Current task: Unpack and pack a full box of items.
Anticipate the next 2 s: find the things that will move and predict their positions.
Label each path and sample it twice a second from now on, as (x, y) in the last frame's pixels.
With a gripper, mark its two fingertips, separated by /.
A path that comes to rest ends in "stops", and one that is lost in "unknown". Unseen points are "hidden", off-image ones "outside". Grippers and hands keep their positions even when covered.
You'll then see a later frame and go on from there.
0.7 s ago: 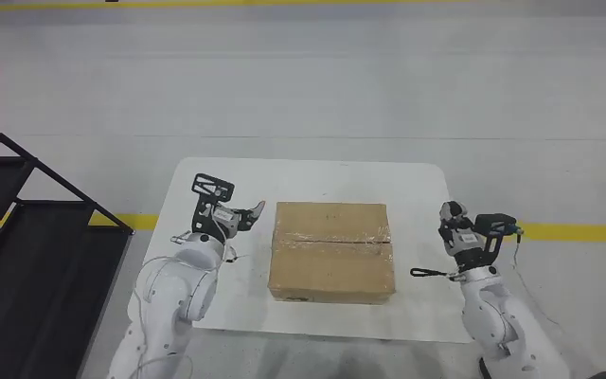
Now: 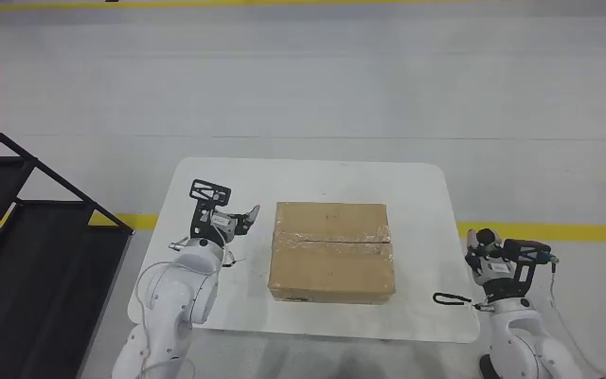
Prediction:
right gripper: (471, 229)/(483, 231) (456, 232)/(503, 237) stops

